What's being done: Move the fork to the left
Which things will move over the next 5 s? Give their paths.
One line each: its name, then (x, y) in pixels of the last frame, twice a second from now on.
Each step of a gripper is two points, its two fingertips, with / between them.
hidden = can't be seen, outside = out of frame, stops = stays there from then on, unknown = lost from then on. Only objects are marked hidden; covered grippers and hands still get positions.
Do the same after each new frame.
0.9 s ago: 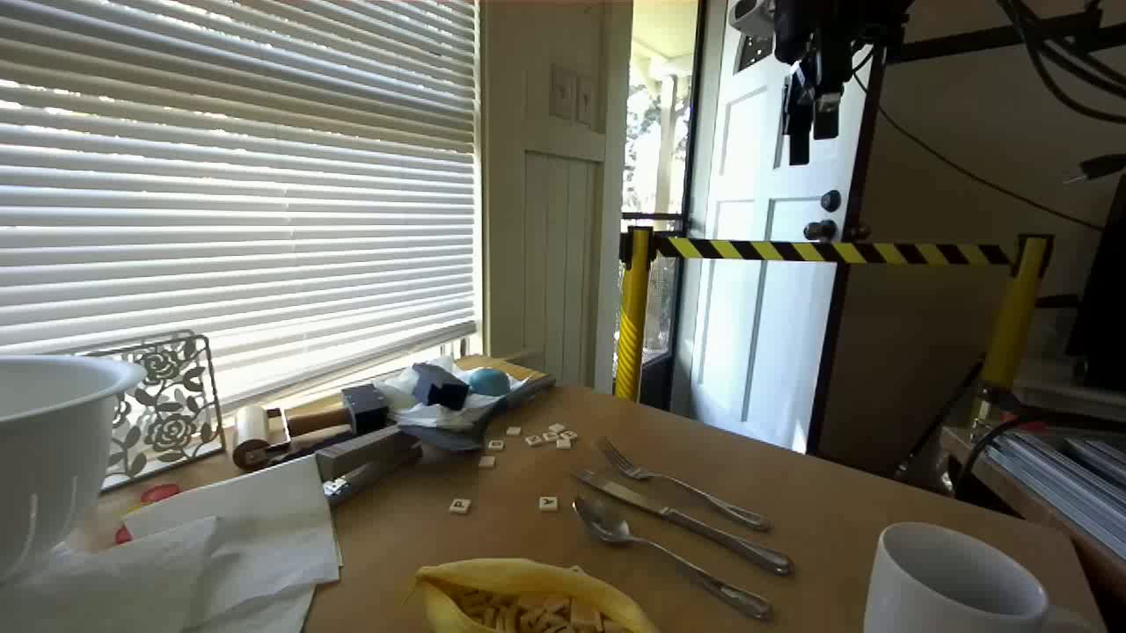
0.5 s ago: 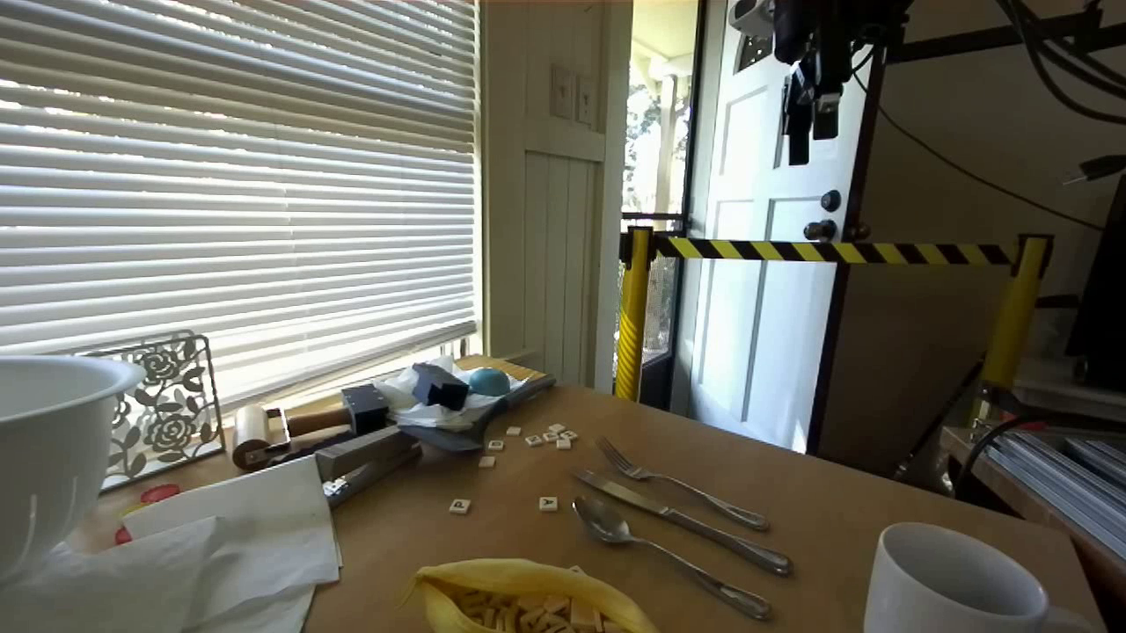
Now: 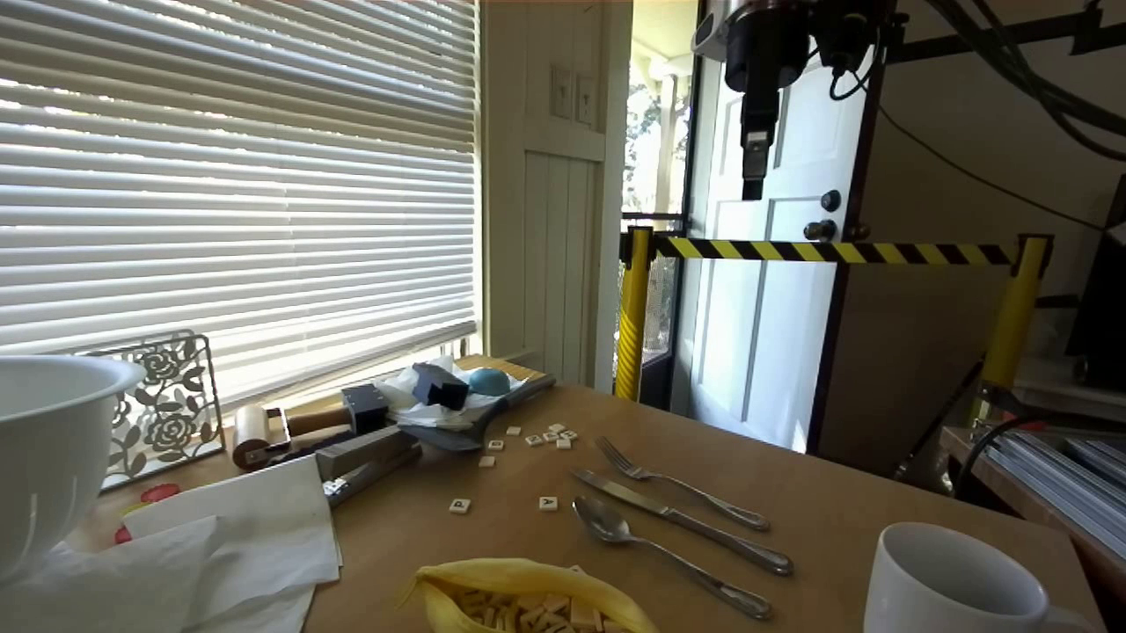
silver fork: (681, 485) (681, 485) (681, 485) (681, 485) (681, 485) (681, 485) (681, 485) (681, 485) (681, 485) (681, 472) (682, 435)
gripper: (751, 201)/(751, 182) (676, 260)/(642, 250) (681, 303)/(645, 304) (695, 371)/(660, 386) (681, 419)/(644, 440) (688, 431)/(659, 451) (692, 454)/(663, 477) (690, 472)/(669, 490) (684, 481)/(671, 493) (678, 484)/(675, 487) (677, 432)/(673, 434)

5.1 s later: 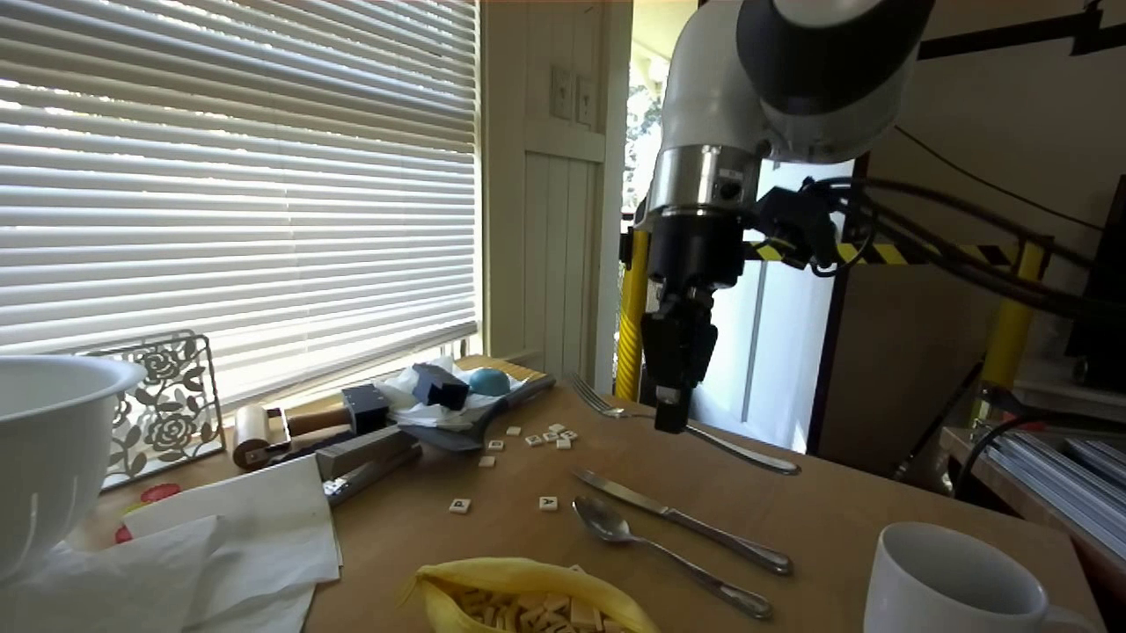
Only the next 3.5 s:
silver fork: (683, 426) (666, 476) (646, 526) (633, 558) (633, 569) (635, 572) (630, 579) (630, 580)
gripper: (673, 431)/(669, 432) (662, 472)/(657, 474) (632, 530)/(626, 534) (626, 562)/(620, 566) (628, 570)/(622, 574) (633, 580)/(628, 585) (637, 593)/(631, 599) (638, 580)/(624, 594)

